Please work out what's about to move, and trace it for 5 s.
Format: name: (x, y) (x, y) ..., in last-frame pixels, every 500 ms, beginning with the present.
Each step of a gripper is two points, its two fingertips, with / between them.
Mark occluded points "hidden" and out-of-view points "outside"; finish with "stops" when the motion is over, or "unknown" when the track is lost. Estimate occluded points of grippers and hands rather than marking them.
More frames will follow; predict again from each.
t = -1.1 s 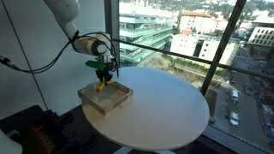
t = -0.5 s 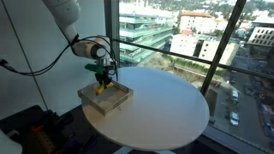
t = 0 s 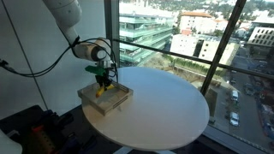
yellow banana: (103, 90) (103, 93) (97, 92) stops
gripper: (106, 91)/(102, 89) (106, 92)/(102, 90) (108, 91)/(99, 88) (108, 91)/(99, 88) (109, 91)/(100, 87) (108, 88)/(100, 84) (110, 84)/(102, 80) (112, 79)/(104, 75) (112, 75)/(104, 72) (110, 72)/(103, 69) (106, 70)/(99, 66)

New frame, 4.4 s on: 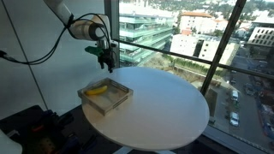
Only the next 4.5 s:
gripper: (111, 73)/(103, 69) (107, 71)/(100, 67) (103, 69)/(96, 65) (101, 70)/(94, 65) (100, 70)/(93, 66) (98, 70)/(92, 65) (95, 68)/(89, 64) (93, 69)/(86, 64) stops

